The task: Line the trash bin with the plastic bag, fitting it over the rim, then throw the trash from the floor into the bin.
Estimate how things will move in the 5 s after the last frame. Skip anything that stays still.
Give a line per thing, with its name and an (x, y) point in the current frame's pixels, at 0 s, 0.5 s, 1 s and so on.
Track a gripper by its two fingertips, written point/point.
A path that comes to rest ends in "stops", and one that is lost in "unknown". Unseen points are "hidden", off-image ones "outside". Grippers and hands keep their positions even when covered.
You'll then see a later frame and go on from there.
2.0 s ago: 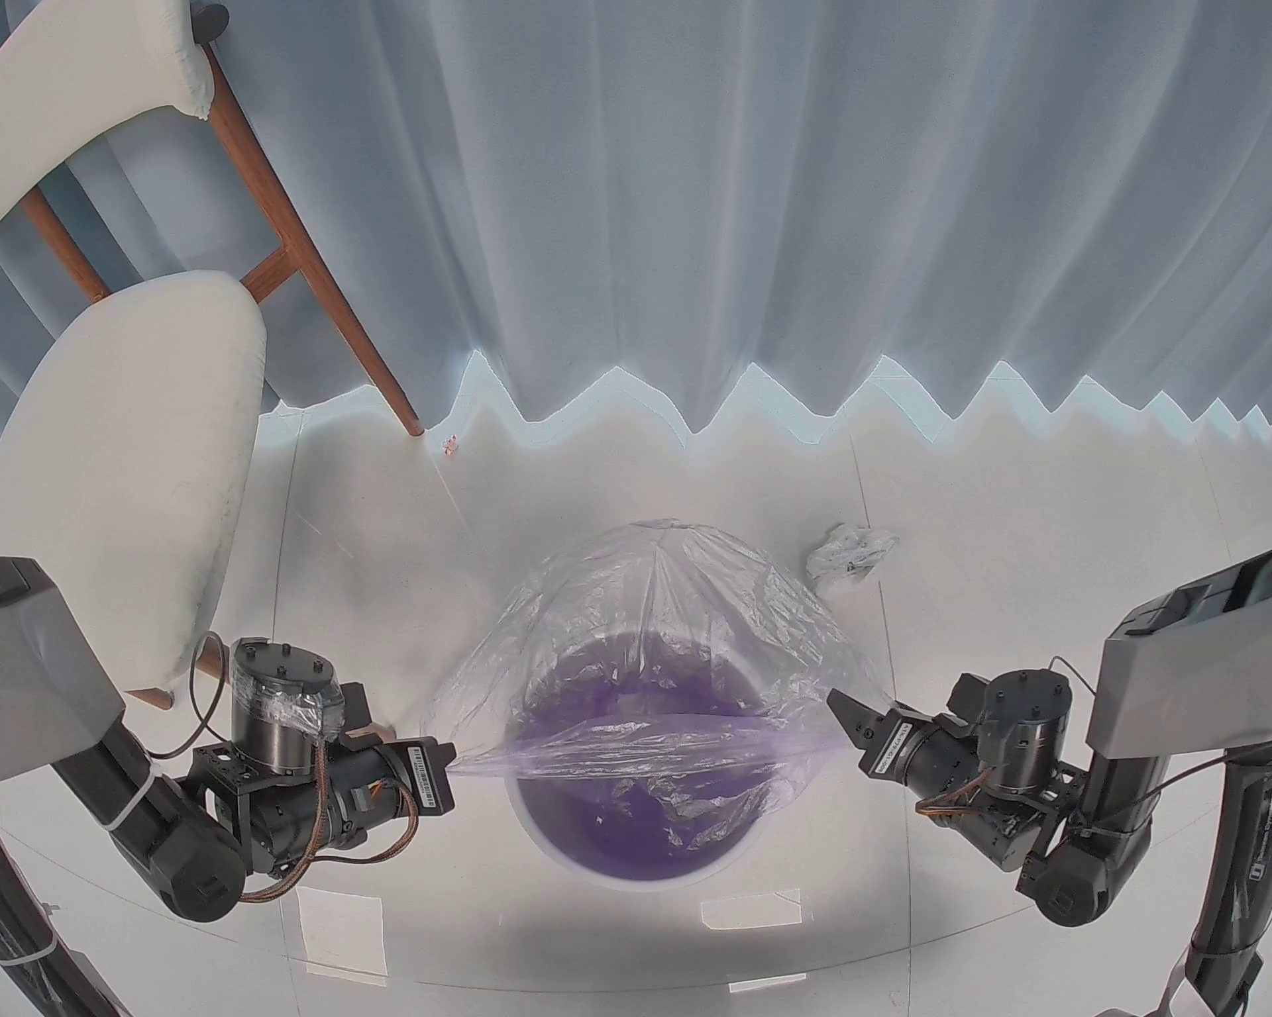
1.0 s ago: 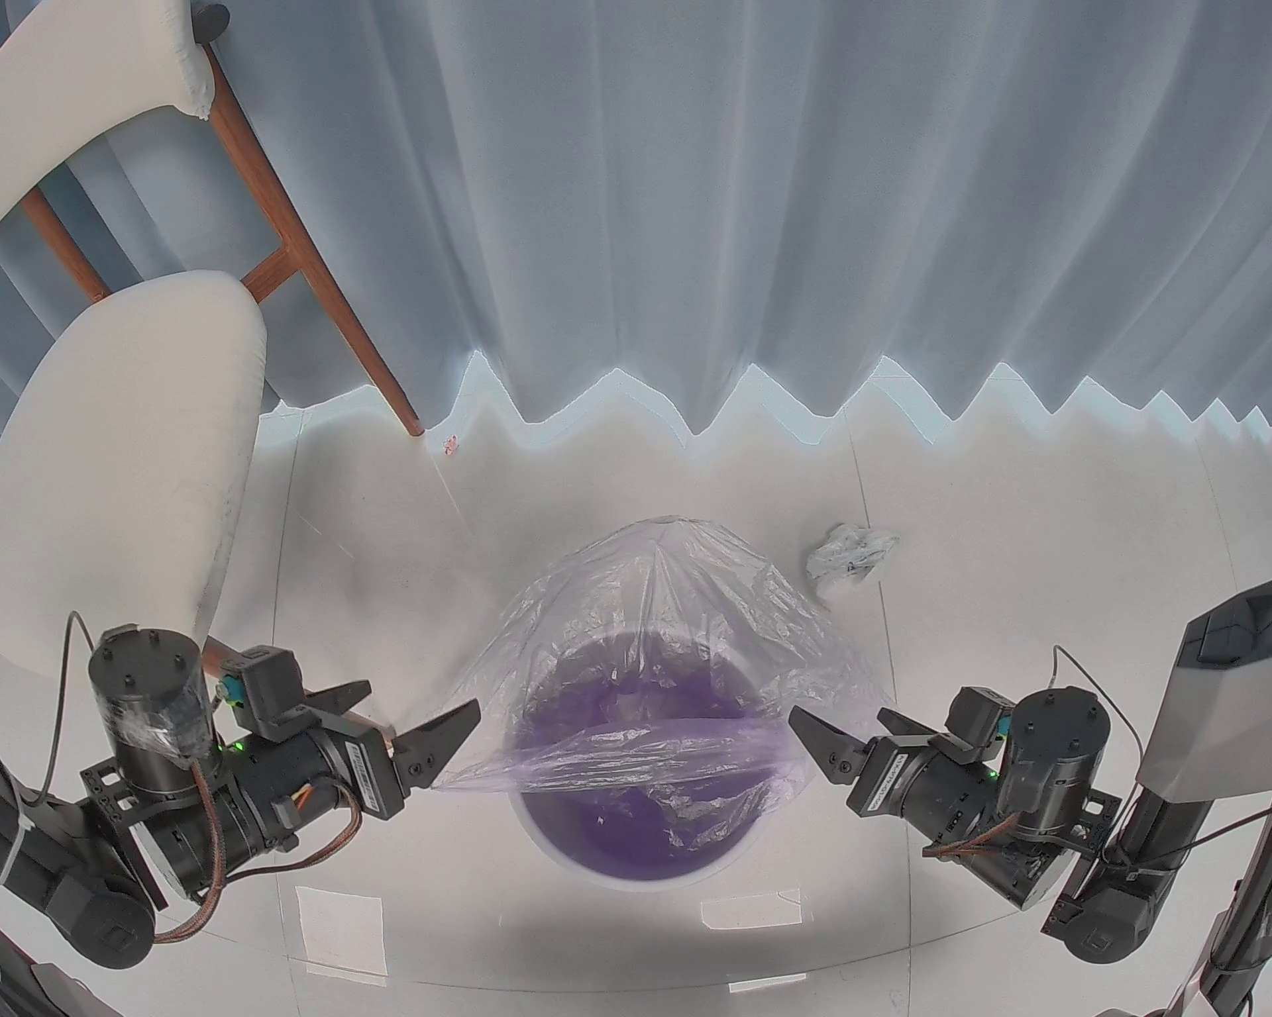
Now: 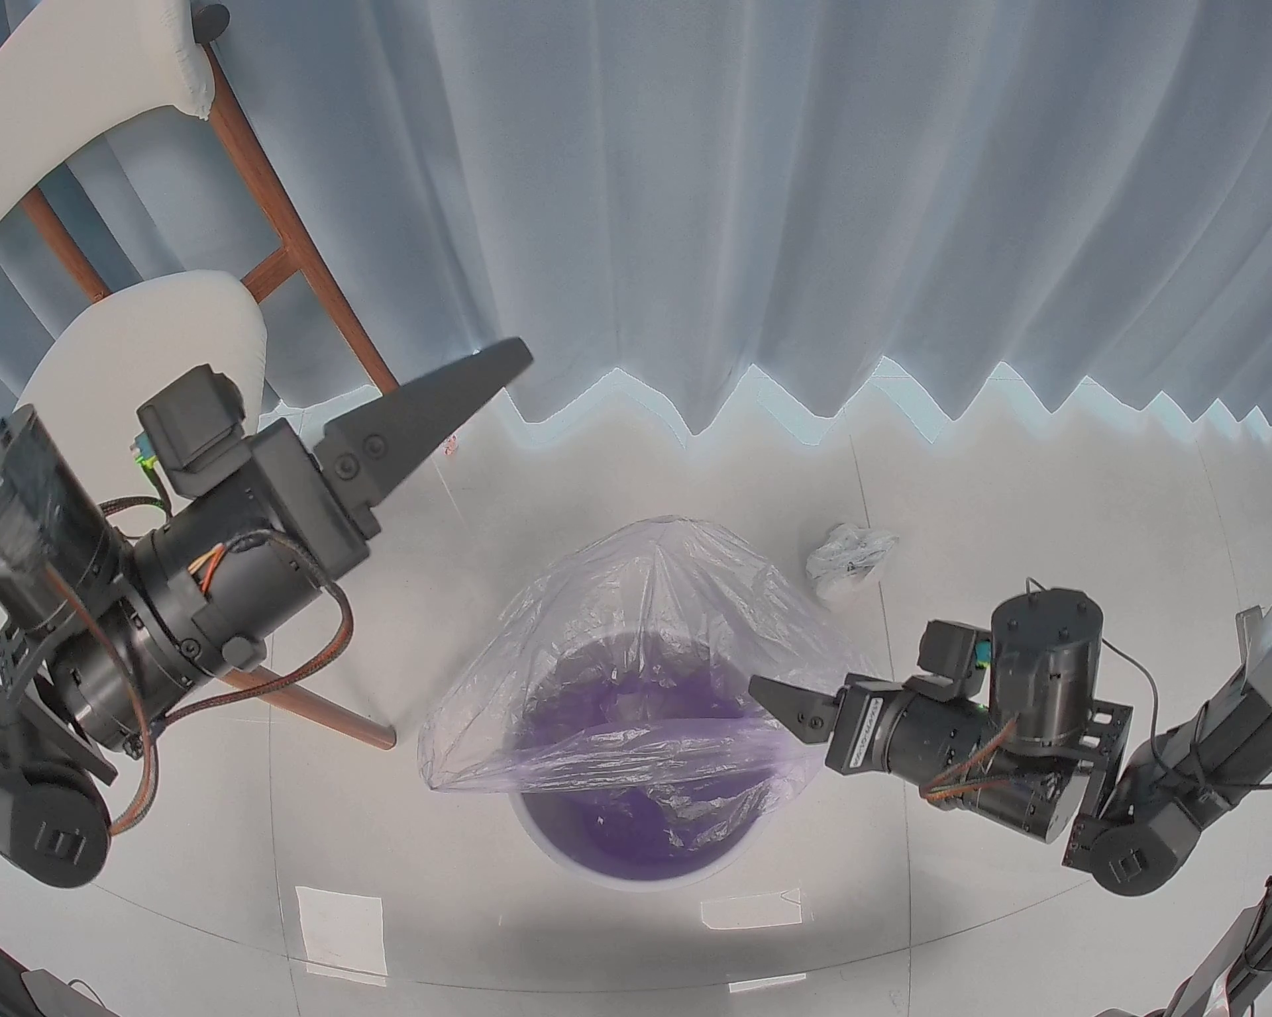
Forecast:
robot's left gripper: (457, 410)/(515, 354) (444, 514)/(524, 469) (453, 638)/(550, 677) (462, 612)/(559, 643) (468, 644)/(562, 669) (468, 654)/(558, 674) (462, 644)/(550, 661) (463, 654)/(548, 668) (455, 621)/(539, 622) (443, 630)/(523, 628) (449, 648)/(530, 647)
robot's right gripper: (759, 686)/(852, 686) (735, 652)/(833, 654) (746, 640)/(846, 632) (758, 618)/(855, 607) (774, 626)/(867, 617) (772, 630)/(864, 623) (775, 638)/(864, 632) (773, 633)/(859, 632) (786, 591)/(870, 598) (797, 601)/(877, 609) (808, 574)/(887, 584)

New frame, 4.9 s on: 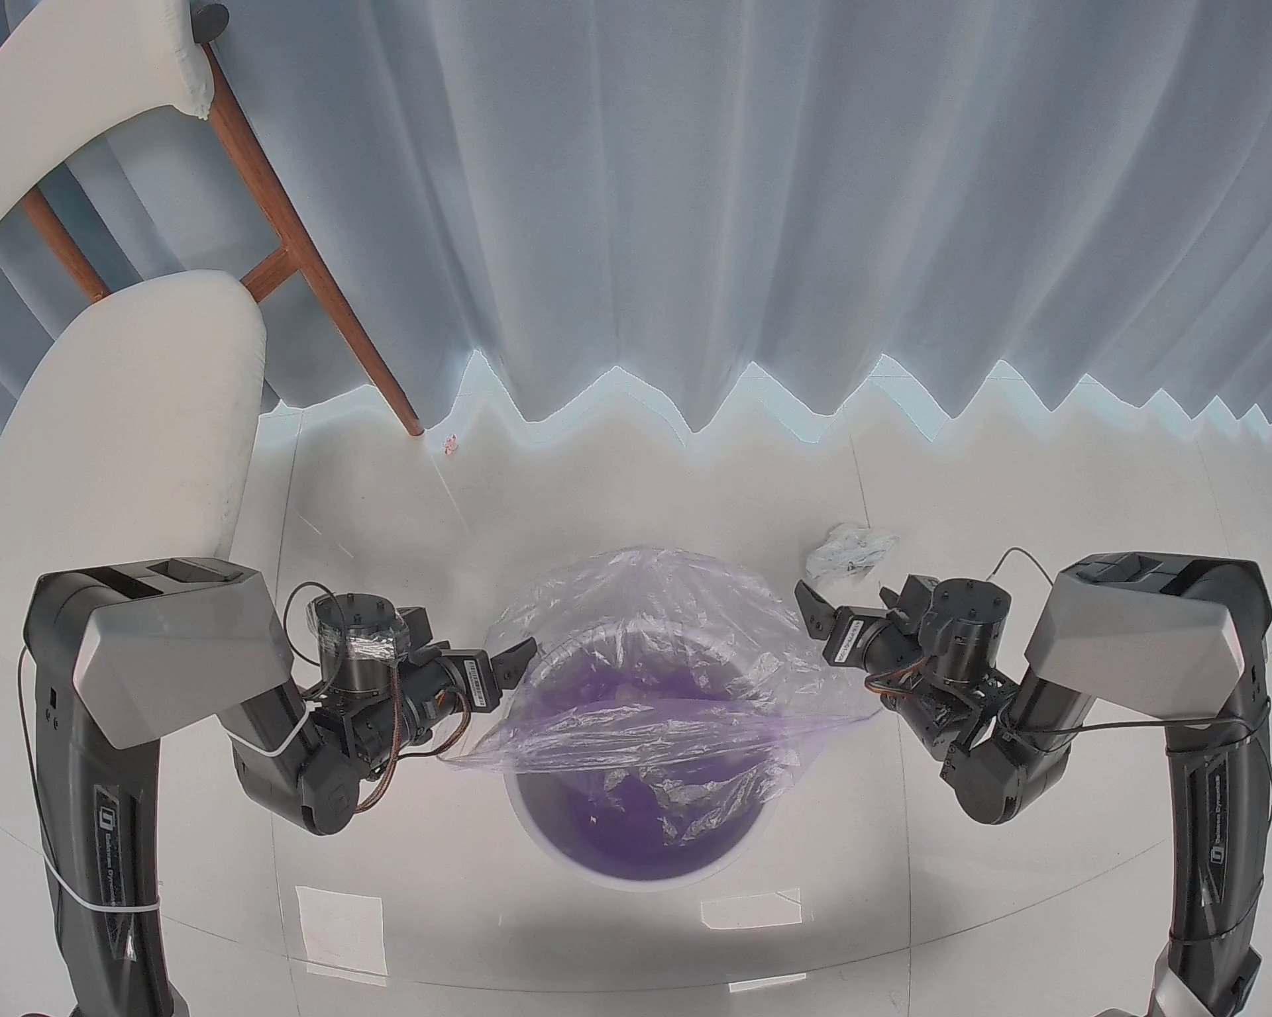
translucent purple plastic bag: (654, 693) (658, 693) (652, 697) (650, 701) (651, 705) (652, 715) stops
robot's left gripper: (449, 645)/(529, 644) (455, 650)/(537, 651) (460, 648)/(542, 650) (461, 648)/(543, 650) (461, 654)/(543, 656) (451, 652)/(531, 653) (449, 664)/(528, 664) (454, 649)/(535, 651) (457, 620)/(546, 617) (450, 554)/(541, 539) (474, 568)/(578, 560)
robot's right gripper: (805, 590)/(884, 598) (771, 549)/(852, 559) (730, 618)/(811, 617) (738, 629)/(815, 630) (756, 626)/(829, 633) (757, 645)/(828, 652) (767, 654)/(838, 662) (775, 661)/(849, 664) (782, 625)/(849, 637) (774, 639)/(838, 644) (753, 664)/(818, 657)

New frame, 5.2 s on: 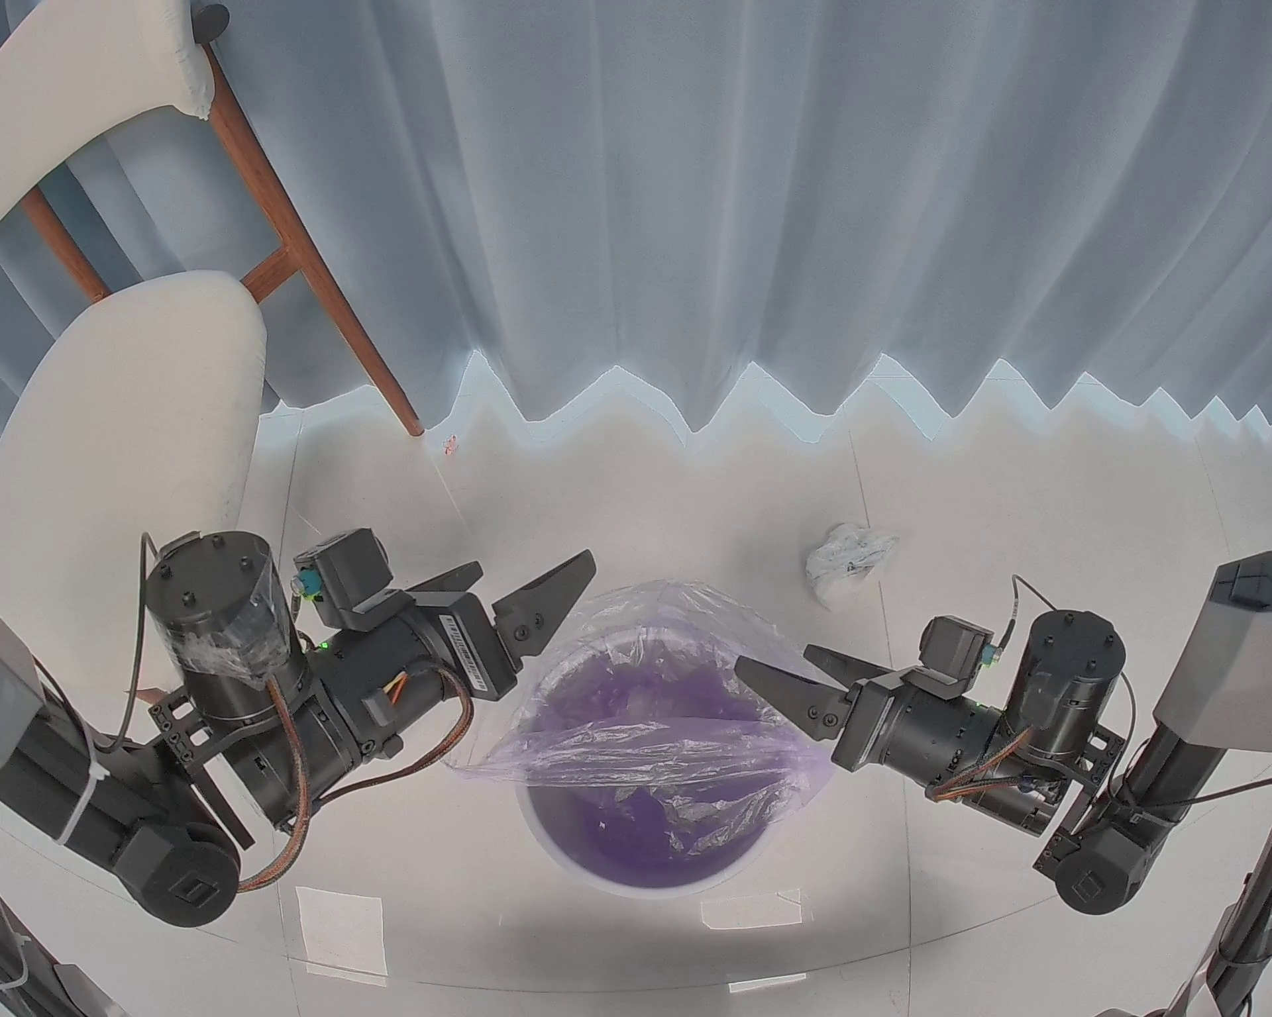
translucent purple plastic bag: (650, 721) (650, 721) (650, 721) (650, 721) (650, 721) (615, 669) (586, 654) (580, 652) stops
robot's left gripper: (478, 569)/(585, 563) (499, 641)/(607, 642) (543, 713)/(642, 690) (550, 703)/(642, 659) (526, 624)/(599, 572) (533, 660)/(610, 614) (531, 670)/(600, 617) (480, 682)/(535, 616) (485, 741)/(530, 665) (500, 737)/(544, 667) (512, 706)/(545, 652)
robot's right gripper: (745, 671)/(811, 661) (729, 756)/(809, 746) (695, 727)/(779, 748) (688, 724)/(775, 750) (683, 726)/(769, 752) (681, 720)/(767, 746) (673, 668)/(749, 720) (648, 664)/(718, 727) (626, 688)/(700, 748) (662, 636)/(727, 702) (679, 610)/(741, 679)

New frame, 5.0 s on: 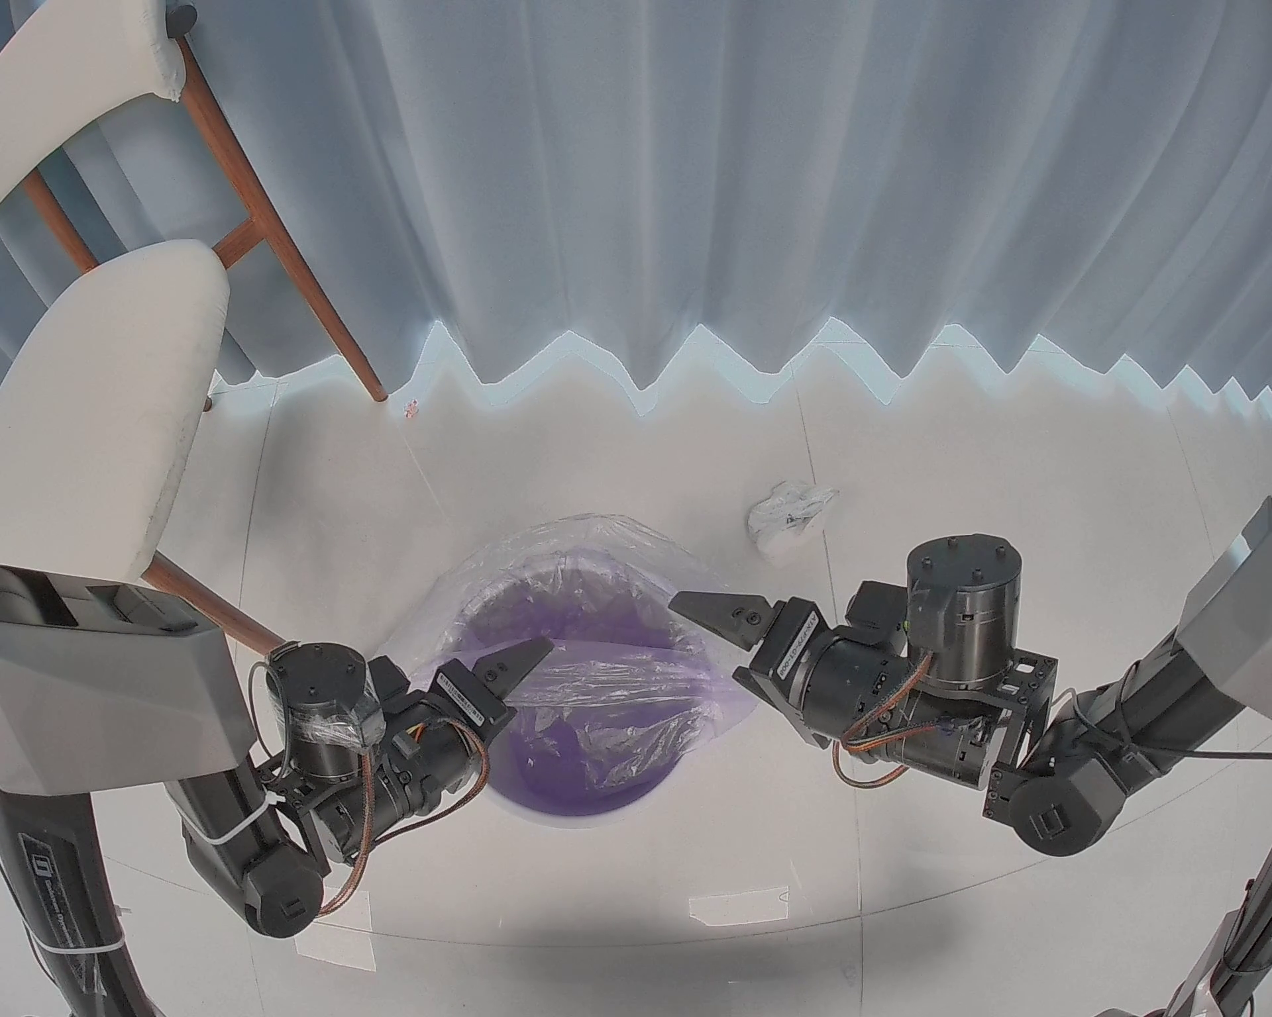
translucent purple plastic bag: (574, 651) (574, 651) (574, 651) (574, 651) (574, 651) (576, 651) (583, 662) (590, 675) (587, 693) (581, 704) (581, 707)
robot's left gripper: (510, 707)/(546, 646) (514, 730)/(517, 726) (512, 808)/(514, 805) (505, 805)/(512, 796) (521, 750)/(563, 676) (527, 721)/(564, 647) (546, 689)/(548, 685) (528, 780)/(531, 777) (518, 867)/(521, 865) (525, 902)/(529, 901) (492, 899)/(573, 863)
robot's right gripper: (679, 610)/(740, 680) (681, 614)/(744, 682) (648, 725)/(728, 754) (642, 727)/(721, 755) (636, 723)/(715, 752) (622, 739)/(704, 764) (609, 758)/(694, 779) (589, 792)/(686, 797) (644, 787)/(743, 790) (682, 721)/(776, 735) (682, 722)/(775, 737)

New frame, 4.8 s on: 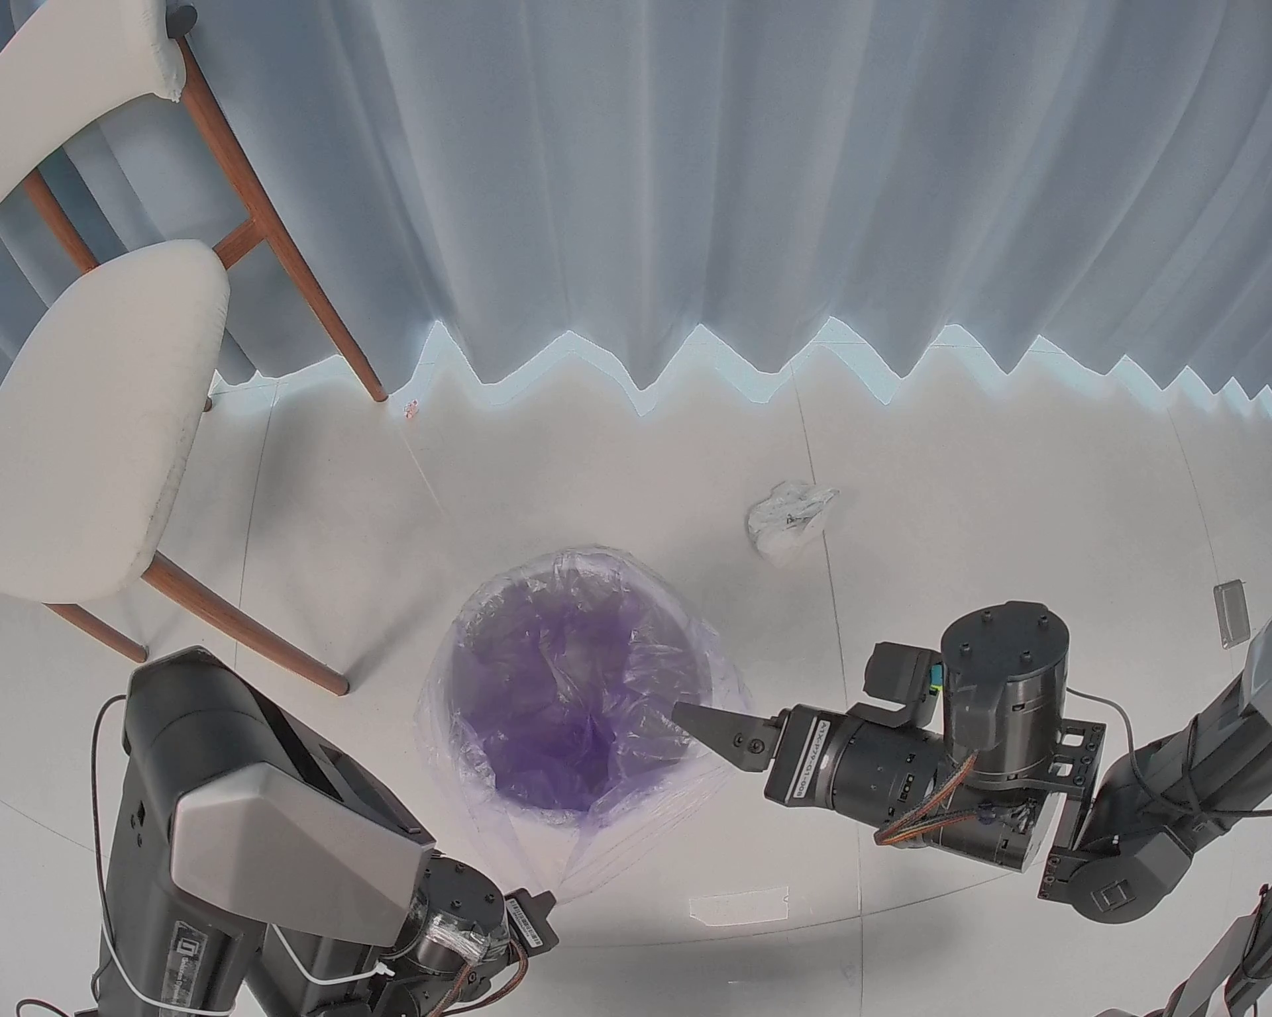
robot's left gripper: (522, 909)/(546, 899) (489, 872)/(571, 832) (471, 695)/(545, 658) (381, 526)/(430, 451) (328, 506)/(358, 430) (334, 551)/(384, 515) (362, 640)/(435, 648) (380, 703)/(471, 754) (396, 723)/(484, 749) (360, 828)/(428, 799) (337, 876)/(407, 844)
robot's right gripper: (683, 716)/(776, 731) (683, 726)/(773, 743) (664, 777)/(754, 793) (637, 789)/(721, 807) (667, 781)/(714, 792) (701, 808)/(706, 809) (721, 832)/(725, 831) (729, 824)/(734, 824) (691, 826)/(760, 820) (663, 868)/(732, 859) (672, 872)/(726, 864)

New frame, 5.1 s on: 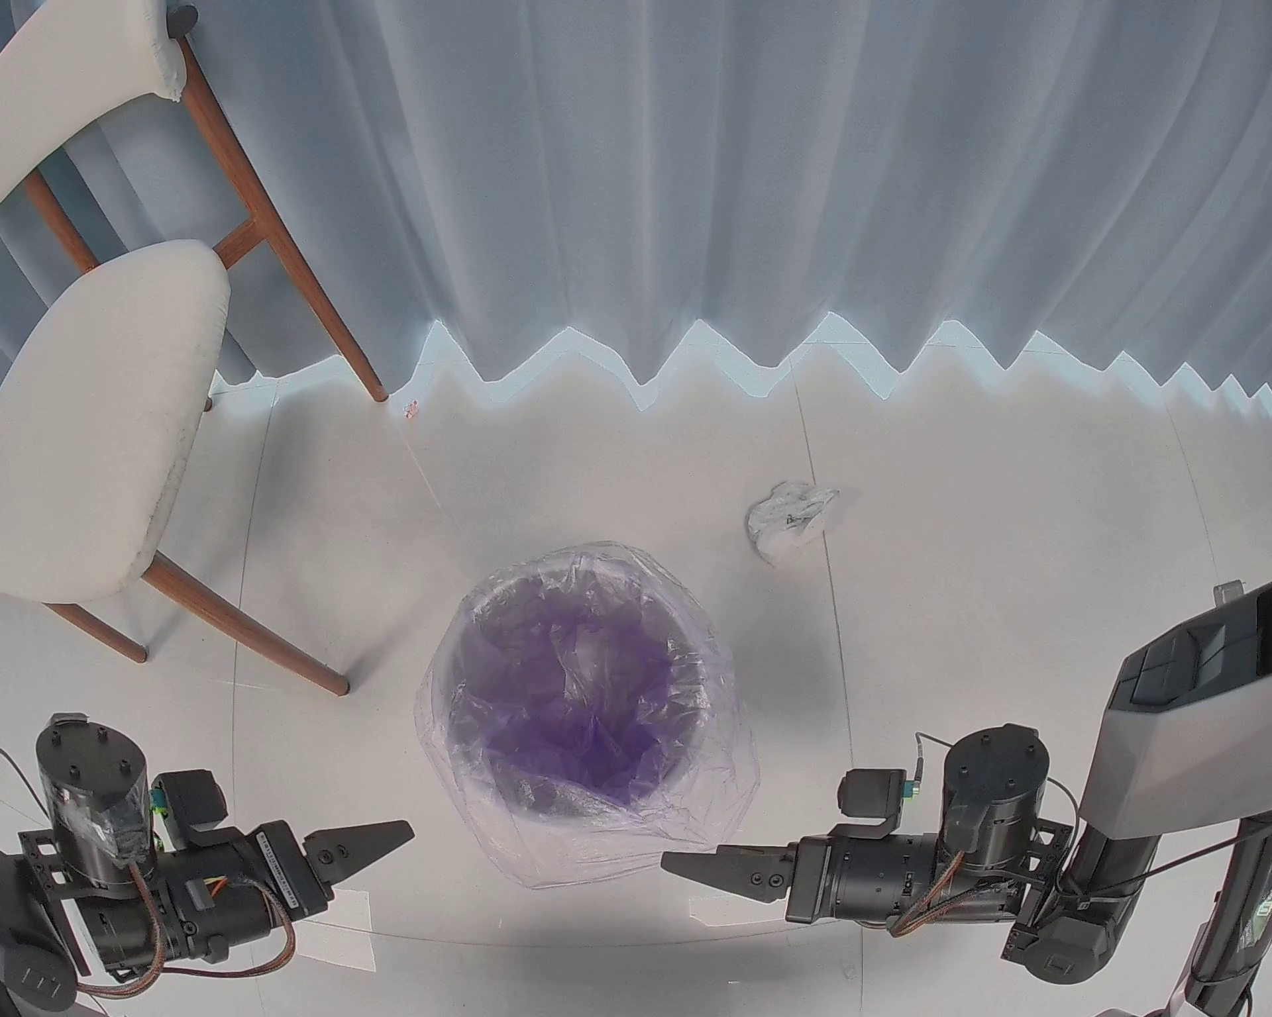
robot's left gripper: (338, 869)/(408, 833) (361, 850)/(439, 812) (413, 786)/(487, 745) (453, 780)/(468, 772) (424, 826)/(427, 825) (452, 823)/(456, 821) (431, 843)/(510, 821) (403, 807)/(492, 782) (408, 735)/(509, 746) (301, 678)/(360, 705) (168, 585)/(204, 577)
robot's right gripper: (672, 866)/(727, 859) (678, 858)/(732, 851) (679, 858)/(733, 850) (680, 855)/(734, 847) (682, 854)/(736, 846) (682, 853)/(736, 844) (682, 855)/(739, 845) (681, 860)/(738, 848) (672, 873)/(736, 855) (675, 847)/(735, 827) (750, 753)/(832, 750)

